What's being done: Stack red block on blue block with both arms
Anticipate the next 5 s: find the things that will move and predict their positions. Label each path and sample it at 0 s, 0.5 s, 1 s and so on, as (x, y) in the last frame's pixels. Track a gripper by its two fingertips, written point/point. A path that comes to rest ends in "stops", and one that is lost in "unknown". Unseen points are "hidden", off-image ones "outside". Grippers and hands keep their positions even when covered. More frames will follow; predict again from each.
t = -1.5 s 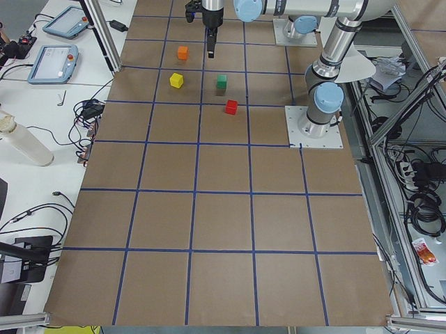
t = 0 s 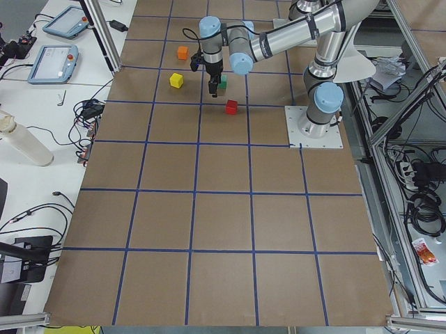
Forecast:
red block: (231, 107) (229, 106) (226, 104) (224, 102) (208, 70) (205, 64) (204, 63) (202, 67) stops
robot's left gripper: (216, 98)/(219, 85) (227, 109)/(231, 97) (231, 114)/(235, 102) (222, 107)/(225, 100) (206, 76)/(208, 69) (206, 63)/(207, 56) (204, 67)/(205, 60) (201, 71)/(203, 60) (195, 59)/(197, 47) (197, 53)/(201, 40) (201, 51)/(205, 37)
robot's right gripper: outside outside outside outside outside outside outside outside outside (209, 4)/outside (200, 27)/(199, 17)

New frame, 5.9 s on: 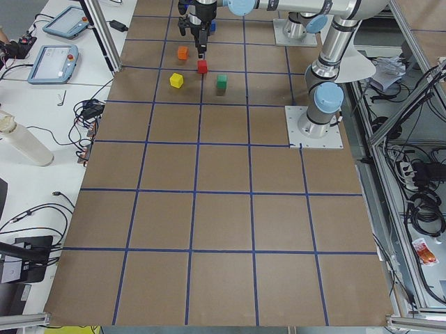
red block: (202, 67) (202, 67) (202, 67) (201, 57) (200, 44) (199, 31) hidden hidden hidden hidden (210, 18)
robot's right gripper: (201, 59)/(199, 49) (203, 66)/(200, 57) (204, 70)/(202, 61) (204, 71)/(203, 64) (202, 63)/(202, 57) (200, 39)/(201, 34) (205, 21)/(205, 15) (212, 15)/(211, 10) (213, 16)/(211, 12) (213, 21)/(211, 16) (213, 21)/(211, 17)

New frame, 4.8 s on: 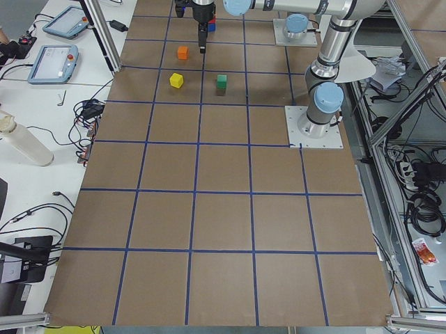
robot's right gripper: (213, 21)/(211, 17) (213, 21)/(211, 17) (213, 22)/(211, 17) (214, 21)/(211, 14) (213, 13)/(210, 5) outside outside outside outside stops

